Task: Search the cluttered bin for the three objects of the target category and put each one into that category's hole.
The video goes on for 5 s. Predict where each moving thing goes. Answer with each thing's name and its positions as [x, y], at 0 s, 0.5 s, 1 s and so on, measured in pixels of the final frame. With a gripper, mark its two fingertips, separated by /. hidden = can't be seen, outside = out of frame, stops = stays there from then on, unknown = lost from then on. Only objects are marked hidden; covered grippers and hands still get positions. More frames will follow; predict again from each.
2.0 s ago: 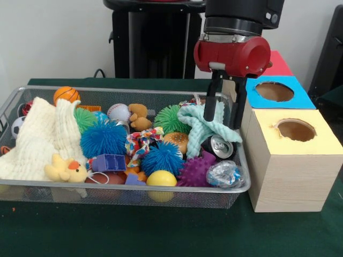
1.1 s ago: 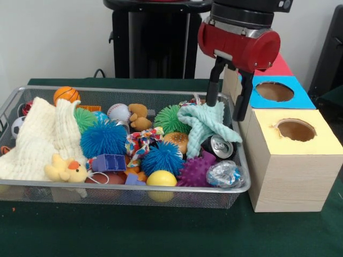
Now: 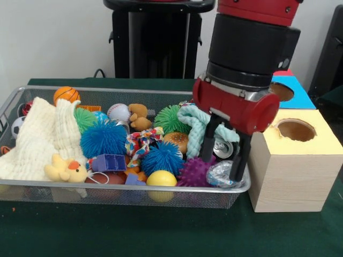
crushed clear plastic bottle: [225, 175] [225, 175] [225, 175] [225, 175] [225, 175] [223, 175] [220, 175] [218, 174] [218, 173] [224, 174] [224, 174]
gripper: [226, 175]/[204, 162] [223, 188]/[203, 173] [217, 180]/[201, 165] [219, 170]/[204, 155] [245, 174]/[229, 159] [249, 177]/[233, 163] [248, 179]/[233, 165] [248, 180]/[232, 166] [245, 179]/[228, 164] [254, 172]/[235, 156] [252, 187]/[233, 170]

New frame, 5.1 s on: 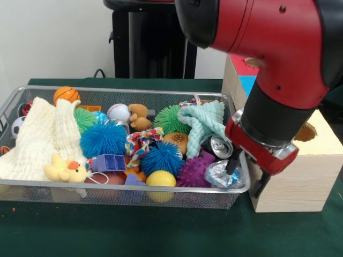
crushed clear plastic bottle: [224, 174] [224, 174] [224, 174] [226, 174] [225, 174] [225, 174] [225, 174] [225, 174] [219, 173] [218, 173] [216, 176]
gripper: [246, 190]/[228, 174] [232, 194]/[215, 178] [234, 192]/[217, 176] [228, 177]/[228, 177] [229, 176]/[229, 176] [236, 184]/[221, 169] [236, 185]/[219, 168] [234, 183]/[217, 167] [225, 178]/[211, 162] [227, 177]/[212, 161] [227, 181]/[212, 165]

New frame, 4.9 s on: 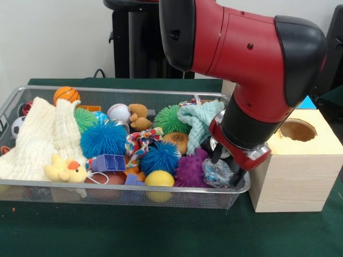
crushed clear plastic bottle: [218, 173] [207, 186] [206, 186] [205, 187] [210, 182] [223, 175] [220, 179] stops
gripper: [227, 178]/[213, 163] [215, 194]/[201, 178] [215, 194]/[203, 181] [211, 193]/[206, 188] [215, 187]/[210, 183] [232, 169]/[232, 169] [243, 158]/[243, 158] [255, 166]/[234, 150] [251, 170]/[231, 153] [242, 178]/[224, 162] [233, 181]/[216, 165]

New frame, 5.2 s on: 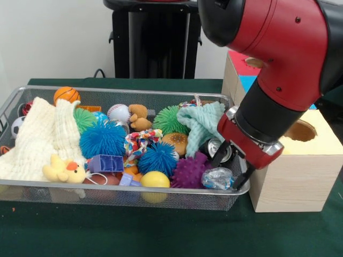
gripper: [229, 182]/[213, 167] [226, 200]/[209, 184] [224, 207]/[207, 190] [225, 193]/[209, 176] [241, 166]/[223, 149] [240, 157]/[222, 140] [230, 175]/[212, 159] [224, 198]/[207, 183] [225, 195]/[208, 180] [231, 178]/[214, 163] [235, 172]/[217, 157]

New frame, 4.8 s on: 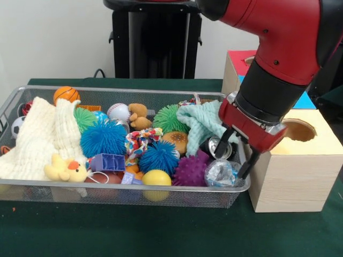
gripper: [235, 172]/[218, 157] [231, 172]/[214, 157] [215, 167]/[201, 152] [206, 167]/[193, 153] [208, 168]/[194, 155] [216, 170]/[202, 156] [246, 171]/[230, 159] [259, 186]/[241, 174] [261, 188]/[243, 175] [265, 171]/[245, 159] [265, 165]/[245, 153]

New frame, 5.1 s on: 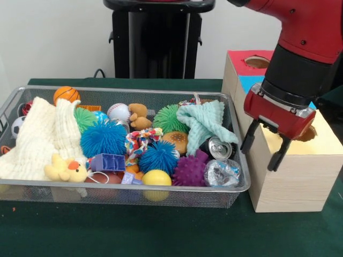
crushed clear plastic bottle: [222, 173] [222, 173] [222, 174] [221, 175] [223, 175] [232, 166] [241, 164] [235, 230] hidden hidden hidden
purple spiky rubber toy: [191, 171] [191, 171] [191, 171] [191, 173] [193, 174] [197, 172] [200, 170] stops
gripper: [265, 165]/[245, 153] [253, 167]/[233, 155] [222, 164]/[206, 151] [206, 170]/[192, 157] [203, 177]/[190, 165] [213, 166]/[202, 154] [223, 155]/[211, 143] [255, 155]/[241, 144] [252, 150]/[236, 140] [257, 143]/[237, 132] [291, 159]/[262, 148]

